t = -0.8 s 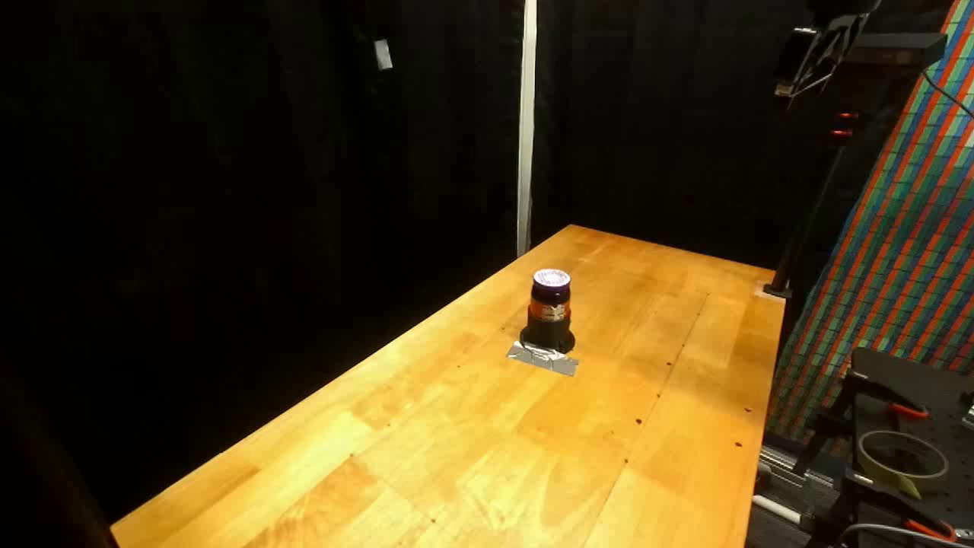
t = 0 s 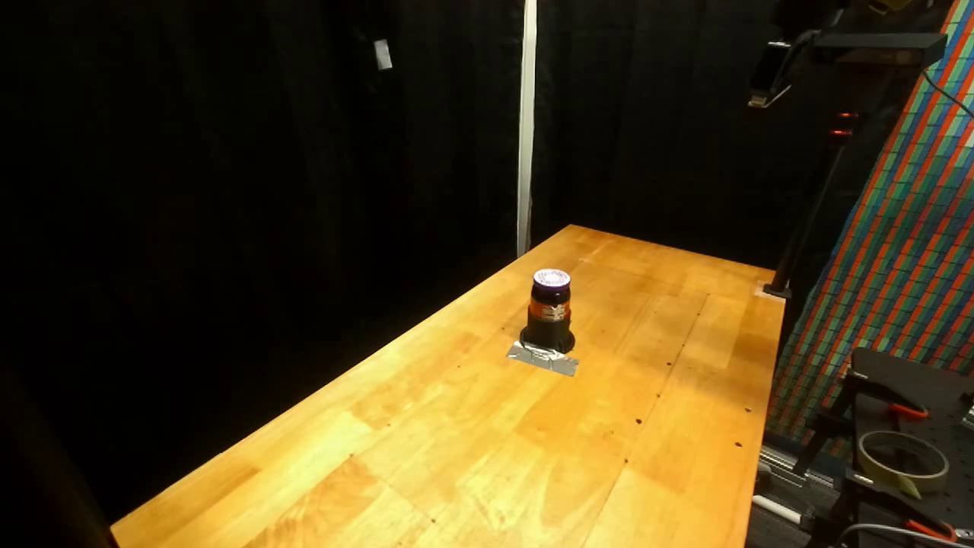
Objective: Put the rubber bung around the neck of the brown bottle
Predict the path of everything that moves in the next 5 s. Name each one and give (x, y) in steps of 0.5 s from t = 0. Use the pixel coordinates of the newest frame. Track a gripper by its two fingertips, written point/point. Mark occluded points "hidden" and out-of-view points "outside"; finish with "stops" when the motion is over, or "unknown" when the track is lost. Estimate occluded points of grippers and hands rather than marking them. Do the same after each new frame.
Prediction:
thin rubber band: (758, 102) (677, 140) (597, 178) (562, 209) (542, 242) (539, 269) (543, 275) (546, 276) (549, 278) (559, 283) (565, 294)
gripper: (774, 101)/(753, 118) (668, 141)/(658, 149) (608, 191)/(593, 193) (575, 221)/(554, 224) (557, 246)/(532, 251) (555, 277)/(531, 283) (561, 286)/(538, 296) (568, 287)/(545, 302) (566, 282)/(545, 301) (573, 282)/(554, 303) (590, 287)/(574, 310)

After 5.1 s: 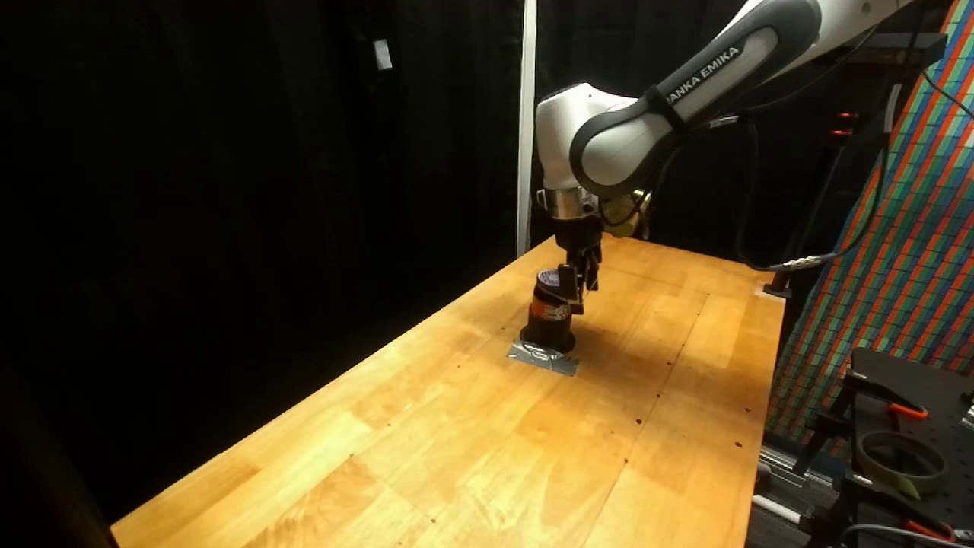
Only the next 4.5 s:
gripper: (593, 288)/(579, 311) (593, 301)/(590, 312) (613, 310)/(613, 314) (612, 290)/(612, 295) (609, 313)/(609, 318) (585, 280)/(585, 285) (588, 282)/(588, 287) (599, 288)/(600, 294) (617, 297)/(618, 305) (637, 246)/(634, 275)

